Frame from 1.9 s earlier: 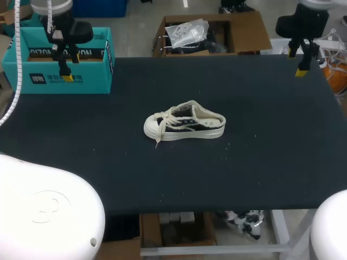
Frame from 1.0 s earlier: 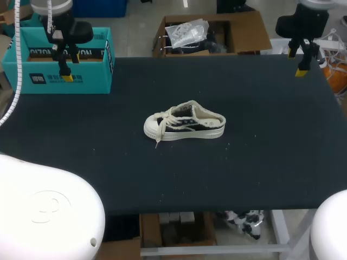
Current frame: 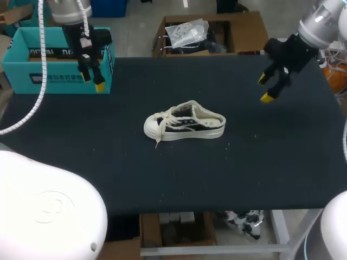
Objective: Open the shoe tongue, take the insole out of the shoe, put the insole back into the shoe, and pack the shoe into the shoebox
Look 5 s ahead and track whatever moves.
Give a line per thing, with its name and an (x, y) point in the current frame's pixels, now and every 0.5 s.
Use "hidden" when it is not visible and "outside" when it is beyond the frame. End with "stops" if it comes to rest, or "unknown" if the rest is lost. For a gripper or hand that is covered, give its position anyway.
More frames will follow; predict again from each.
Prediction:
robot's left gripper: (93, 81) (103, 84) (118, 84) (137, 95) (147, 96) (152, 98) (163, 101) (180, 104) (186, 108) (186, 108) (171, 106)
robot's right gripper: (265, 88) (253, 98) (248, 101) (232, 115) (222, 123) (215, 126) (213, 127) stops

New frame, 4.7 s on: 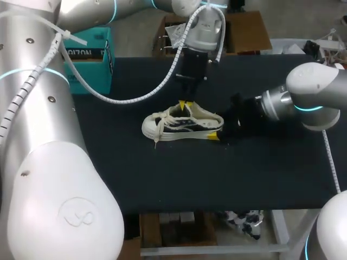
robot's left gripper: (184, 104) (161, 109) (154, 113) (159, 94) (169, 87) (180, 88) (192, 104) (191, 118) (188, 127) stops

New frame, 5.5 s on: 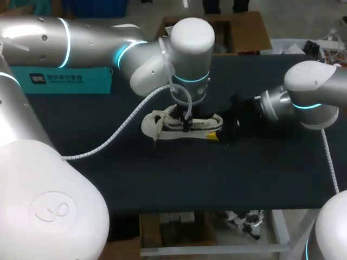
blue and white insole: (185, 124) (185, 123) (187, 119) (188, 120) (189, 121) (190, 122) (190, 121) (190, 119) (192, 116) (198, 112) (210, 100)
robot's left gripper: (187, 124) (188, 122) (190, 112) (189, 110) (198, 113) (208, 118) (214, 120) (212, 112) (211, 111) (211, 105) (224, 90)
robot's right gripper: (211, 127) (212, 127) (212, 127) (211, 127) (211, 127) (211, 127) (211, 127) (211, 127) (211, 127) (212, 126) (221, 126)

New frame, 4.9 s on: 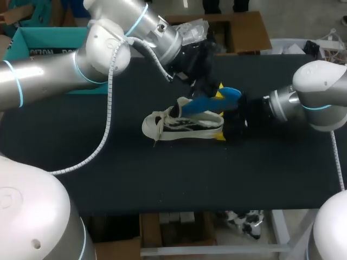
blue and white insole: (209, 102) (215, 91) (214, 79) (201, 67) (172, 66) (143, 78) (115, 94) (103, 103) (105, 97) (116, 76) (123, 65)
robot's left gripper: (221, 93) (226, 78) (223, 68) (202, 49) (168, 46) (121, 57) (95, 76) (89, 85) (90, 80) (103, 56) (117, 37)
robot's right gripper: (219, 126) (232, 124) (237, 119) (232, 102) (219, 90) (202, 95) (195, 102) (193, 104) (194, 106) (196, 103) (198, 116)

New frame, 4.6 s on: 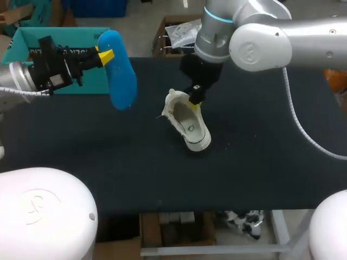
black and white canvas shoe: (187, 120) (187, 122) (188, 125) (188, 127) (191, 130) stops
blue and white insole: (119, 71) (124, 64) (129, 57) (134, 49) (139, 52) (148, 63) (149, 63) (161, 77) (172, 89) (175, 94) (175, 94)
robot's left gripper: (107, 51) (118, 35) (120, 32) (123, 29) (128, 33) (140, 48) (141, 43) (151, 52) (161, 64) (164, 68) (164, 68)
robot's right gripper: (197, 105) (198, 118) (202, 118) (200, 119) (203, 119) (215, 112) (216, 112) (233, 123) (240, 124) (244, 128) (233, 123)

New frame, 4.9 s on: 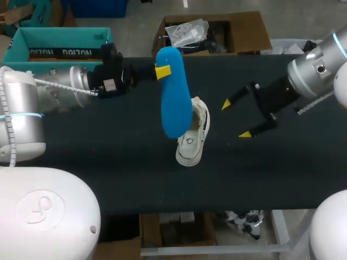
blue and white insole: (175, 94) (175, 94) (175, 94) (176, 95) (179, 98) (183, 101) (186, 105) (190, 109) (192, 114) (192, 119) (191, 124)
robot's left gripper: (164, 68) (164, 68) (164, 68) (164, 68) (165, 67) (171, 82) (181, 90) (182, 94) (180, 95) (174, 96) (157, 98)
robot's right gripper: (236, 122) (227, 128) (226, 125) (223, 128) (222, 126) (219, 125) (205, 132) (203, 132) (203, 133) (204, 133) (201, 139)

